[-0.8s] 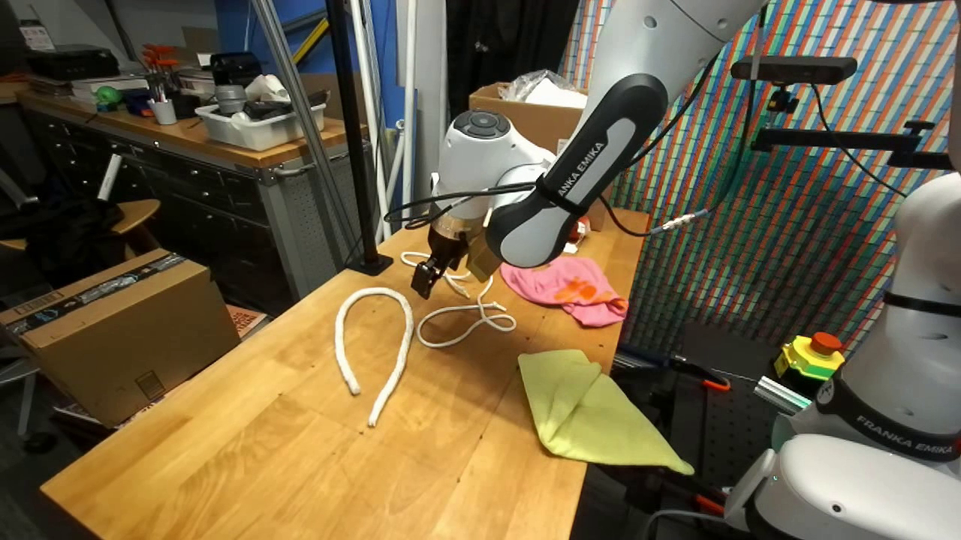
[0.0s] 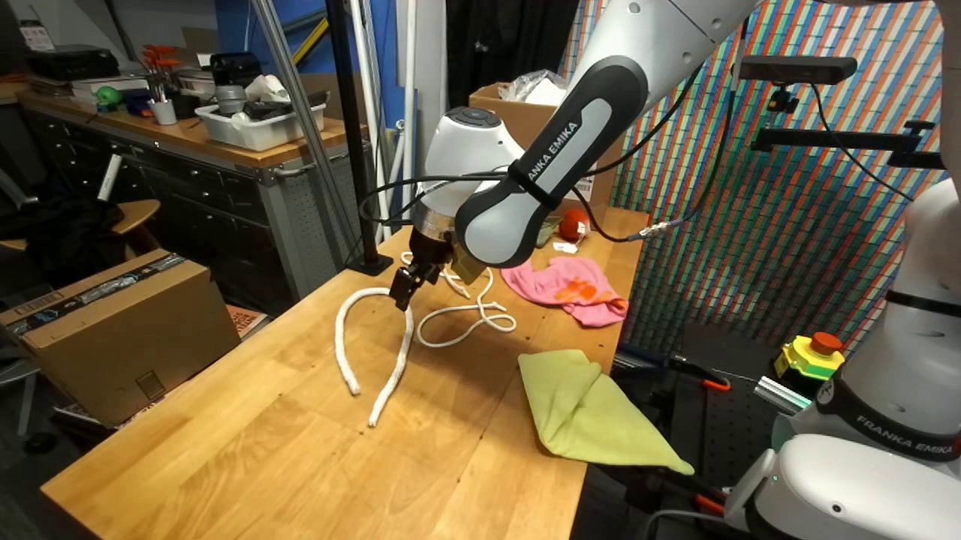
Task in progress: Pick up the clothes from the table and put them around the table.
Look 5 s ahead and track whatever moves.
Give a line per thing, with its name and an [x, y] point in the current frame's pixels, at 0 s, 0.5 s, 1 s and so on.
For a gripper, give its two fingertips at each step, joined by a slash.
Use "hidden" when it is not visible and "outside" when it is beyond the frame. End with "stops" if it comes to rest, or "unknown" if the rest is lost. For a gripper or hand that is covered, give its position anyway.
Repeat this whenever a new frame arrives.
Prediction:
thick white rope: [375, 345] [375, 345] [375, 345] [375, 345] [374, 346] [370, 349] [365, 359] [359, 369] [353, 379] stops
gripper: [429, 282]/[402, 307] [413, 284]/[386, 309] [412, 292]/[385, 317] [416, 294]/[389, 319] [414, 301]/[395, 319] [403, 306]/[400, 310] [401, 308]/[398, 311] [387, 324]/[383, 327] [382, 332]/[379, 335] [380, 337]/[372, 345] [390, 333]/[367, 356]

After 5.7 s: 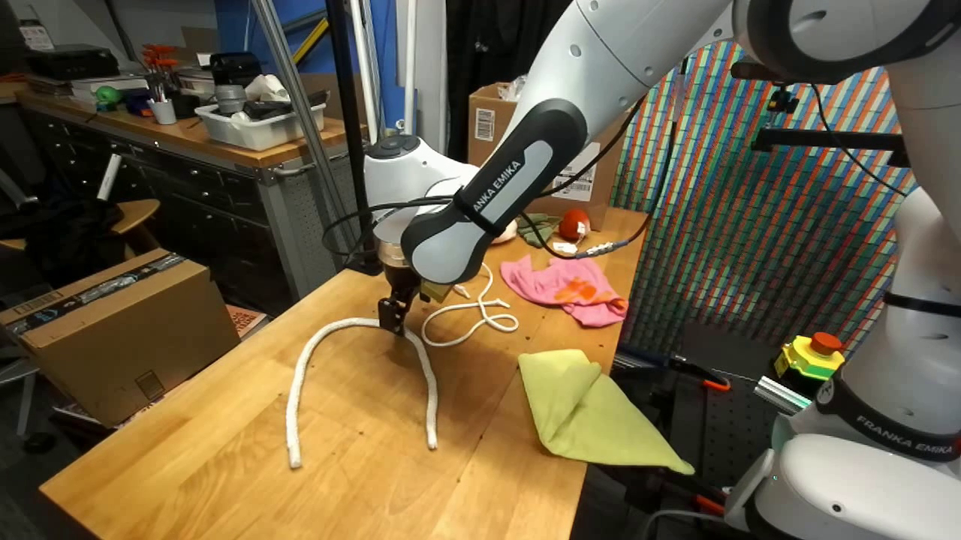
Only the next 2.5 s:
gripper: [424, 300]/[400, 332] [427, 298]/[405, 333] [463, 275]/[445, 312] [516, 232]/[502, 270] [570, 208]/[556, 243] [591, 192]/[575, 222]

